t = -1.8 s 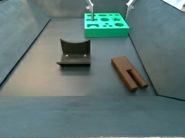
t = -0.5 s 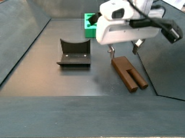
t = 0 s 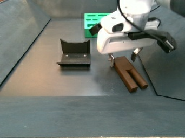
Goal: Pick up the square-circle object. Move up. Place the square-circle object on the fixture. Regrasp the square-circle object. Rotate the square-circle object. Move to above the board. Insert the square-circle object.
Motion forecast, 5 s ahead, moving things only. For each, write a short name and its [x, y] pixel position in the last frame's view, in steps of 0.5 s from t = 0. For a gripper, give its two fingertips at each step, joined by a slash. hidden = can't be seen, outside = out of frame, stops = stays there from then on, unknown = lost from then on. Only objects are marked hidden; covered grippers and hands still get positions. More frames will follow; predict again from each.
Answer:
brown two-pronged square-circle object: [128, 73] [130, 72] [131, 72] [129, 70] [131, 63] [135, 52] [140, 38] [135, 25] [117, 20] [102, 16] [90, 17]
gripper: [113, 65]/[131, 61] [118, 65]/[126, 64] [118, 64]/[126, 62] [116, 64]/[124, 62] [117, 55]/[126, 54] [118, 45]/[127, 43] [121, 30]/[131, 29] [119, 19]/[130, 18] [105, 14]/[116, 15] [94, 11]/[105, 12] [84, 11]/[95, 11]

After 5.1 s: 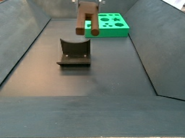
brown two-pronged square-circle object: [88, 18] [79, 19] [77, 20] [76, 21] [76, 32] [76, 43] stops
gripper: [83, 11]/[93, 12] [74, 10]/[85, 10] [71, 9]/[81, 8] [71, 8]/[81, 7] [72, 23]/[81, 23] [67, 32]/[87, 33] [64, 18]/[86, 18] [68, 8]/[91, 8] [83, 8]/[105, 8] [95, 15]/[116, 17] [96, 26]/[114, 30]

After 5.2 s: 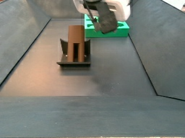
brown two-pronged square-circle object: [76, 43] [76, 43] [76, 43] [76, 43] [76, 43] [76, 43] [76, 43] [76, 43] [80, 39] [84, 33] [97, 22]
gripper: [97, 27]/[113, 31] [98, 28]/[110, 32] [100, 29]/[107, 32] [102, 30]/[104, 31] [96, 30]/[97, 31] [89, 31]/[88, 31] [83, 31]/[81, 31] [78, 31]/[75, 31] [77, 31]/[73, 31] [80, 27]/[79, 26] [94, 14]/[95, 12]

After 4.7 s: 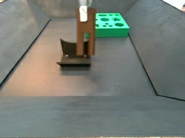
brown two-pronged square-circle object: [86, 31] [105, 16] [123, 10] [121, 12] [121, 13] [120, 13] [120, 13] [120, 14] [119, 17] [118, 31] [116, 39]
gripper: [85, 22]/[85, 20] [103, 6]/[104, 3] outside outside outside outside outside outside [127, 2]/[115, 2] [123, 22]/[112, 23] [126, 32]/[104, 33]

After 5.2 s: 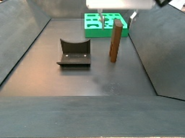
gripper: [127, 28]/[104, 28] [131, 12]/[107, 12] [130, 12]/[108, 14] [127, 11]/[111, 15] [124, 10]/[115, 16] [119, 9]/[120, 17] [115, 9]/[124, 17] [112, 9]/[128, 17] [109, 10]/[131, 16] [107, 11]/[132, 15] [107, 13]/[132, 14]

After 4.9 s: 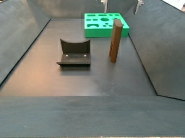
brown two-pronged square-circle object: [116, 41] [116, 41] [116, 41] [109, 27] [102, 15] [101, 9] [100, 4] [100, 0] [100, 0] stops
gripper: [107, 12]/[132, 14] [107, 22]/[131, 22] [109, 35]/[123, 35] [103, 23]/[114, 23] [95, 3]/[107, 2] outside outside outside outside outside outside

